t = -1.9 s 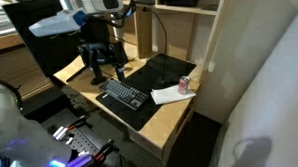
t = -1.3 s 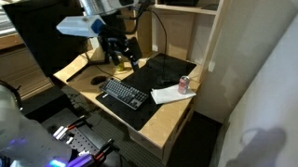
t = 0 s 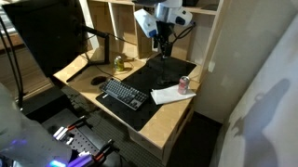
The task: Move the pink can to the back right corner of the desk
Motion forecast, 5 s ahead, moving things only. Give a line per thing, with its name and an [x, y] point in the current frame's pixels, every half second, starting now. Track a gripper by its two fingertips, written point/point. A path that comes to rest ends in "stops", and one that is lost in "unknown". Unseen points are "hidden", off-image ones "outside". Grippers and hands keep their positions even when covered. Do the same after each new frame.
gripper: [164, 60]/[156, 49] [166, 65]/[162, 53] [179, 76]/[180, 66] [178, 78]/[182, 68] [180, 82]/[186, 73] [181, 82]/[187, 74] [182, 85]/[187, 77] stops

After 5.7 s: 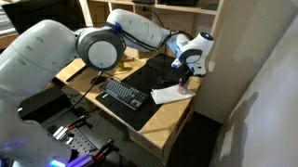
pink can: [183, 85] [186, 80] [187, 77] [183, 81] [176, 93] [168, 111] [164, 121] [163, 119] [165, 118] stops
gripper: [182, 87]/[186, 80] [185, 84]/[189, 78] [188, 79]/[188, 72] [184, 85]/[183, 77] [178, 93]/[175, 85] [173, 115]/[165, 107] [169, 122]/[159, 115] [167, 120]/[157, 114] [172, 118]/[162, 112] stops

